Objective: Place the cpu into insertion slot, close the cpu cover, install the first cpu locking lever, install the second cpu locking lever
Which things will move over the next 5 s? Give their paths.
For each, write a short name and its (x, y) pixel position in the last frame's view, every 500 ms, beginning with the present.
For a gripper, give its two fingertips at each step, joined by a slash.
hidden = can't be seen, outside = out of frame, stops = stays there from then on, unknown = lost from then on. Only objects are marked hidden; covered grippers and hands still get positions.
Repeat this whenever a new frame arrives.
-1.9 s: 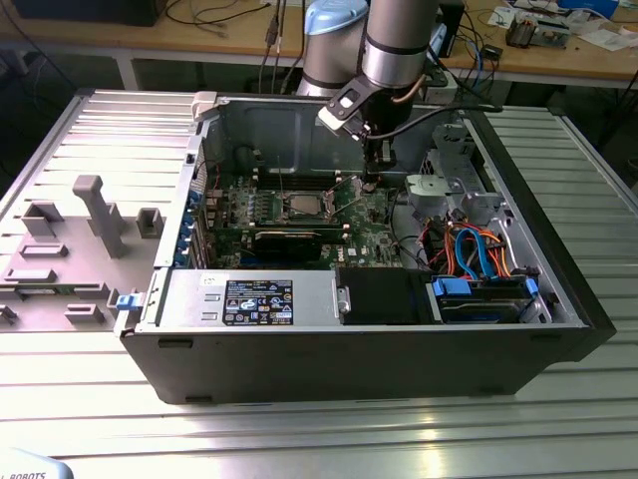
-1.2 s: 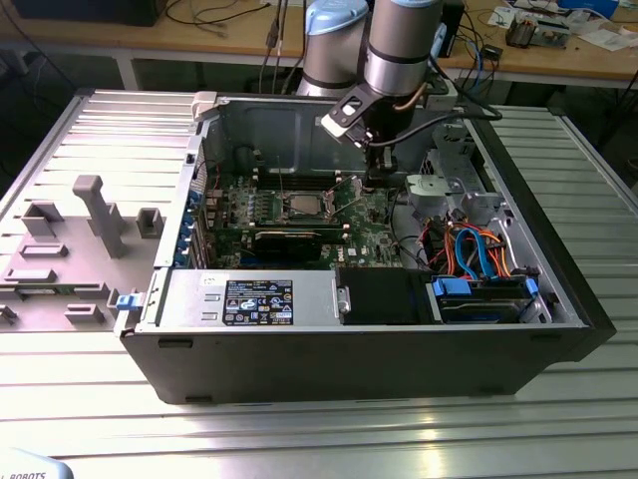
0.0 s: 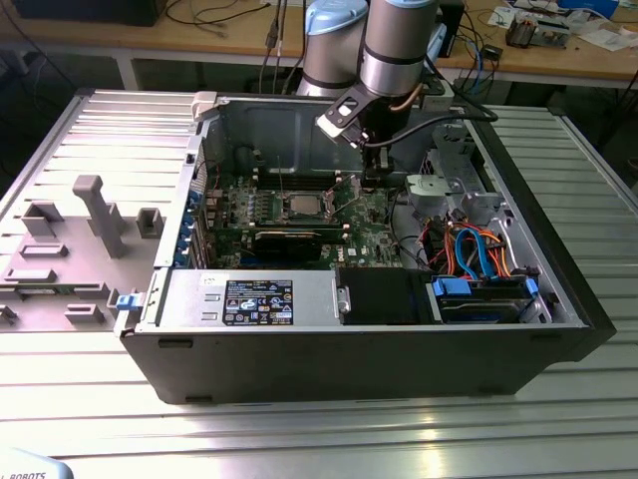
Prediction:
gripper: (368, 185)/(367, 185) (367, 185)/(367, 185) (364, 185)/(364, 185) (362, 185)/(362, 185) (361, 185)/(361, 185) (360, 185)/(360, 185) (359, 185)/(359, 185) (357, 185)/(357, 185) (355, 185)/(355, 185) stops

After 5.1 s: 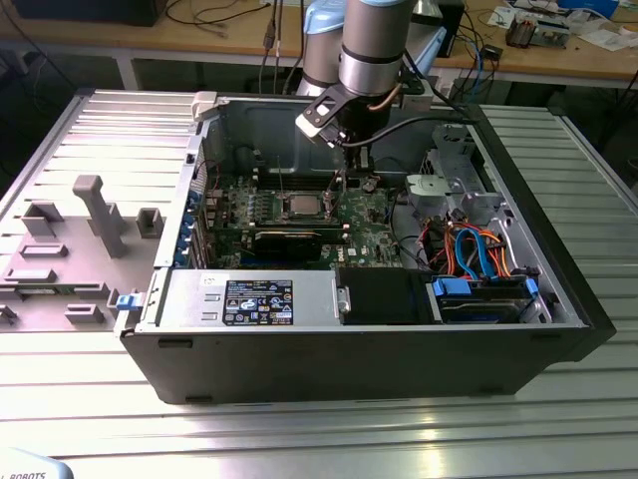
metal CPU socket cover: (336, 192) (335, 191) (335, 191) (334, 191) (333, 191) (332, 191) (331, 191) (330, 191) (329, 191) (328, 191) (319, 193)
gripper: (351, 185)/(351, 185) (349, 185)/(349, 185) (348, 185)/(348, 185) (347, 185)/(347, 185) (345, 185)/(345, 185) (343, 185)/(343, 185) (341, 185)/(341, 185) stops

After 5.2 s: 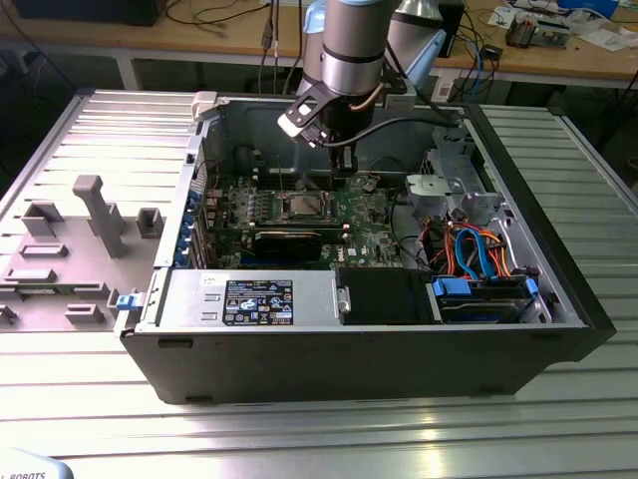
metal CPU socket cover: (315, 195) (309, 201) stops
gripper: (337, 185)/(337, 185) (335, 186)/(335, 185) (331, 186)/(331, 186) (326, 187)/(326, 186) (325, 187)/(325, 187) (310, 193)/(310, 192) (308, 193)/(308, 193) (306, 193)/(306, 193) (300, 194)/(300, 193) (295, 197)/(295, 197) (292, 200)/(292, 199)

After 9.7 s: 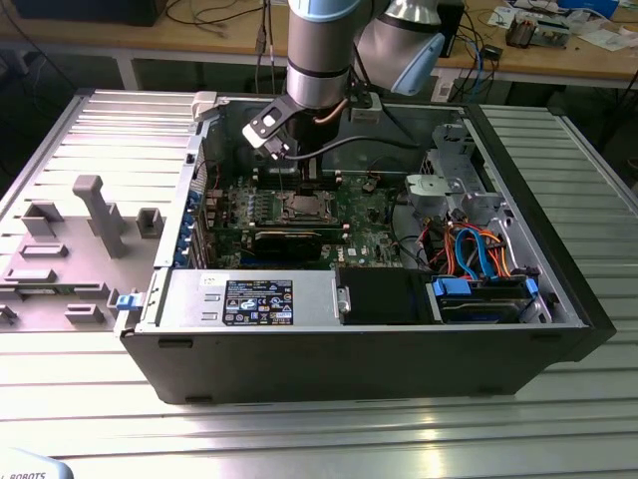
gripper: (305, 194)/(305, 194) (305, 194)/(305, 194) (305, 194)/(305, 193) (306, 191)/(306, 191) (306, 189)/(306, 189) (306, 186)/(306, 186) (306, 182)/(306, 182) (307, 177)/(307, 177) (307, 174)/(307, 173) stops

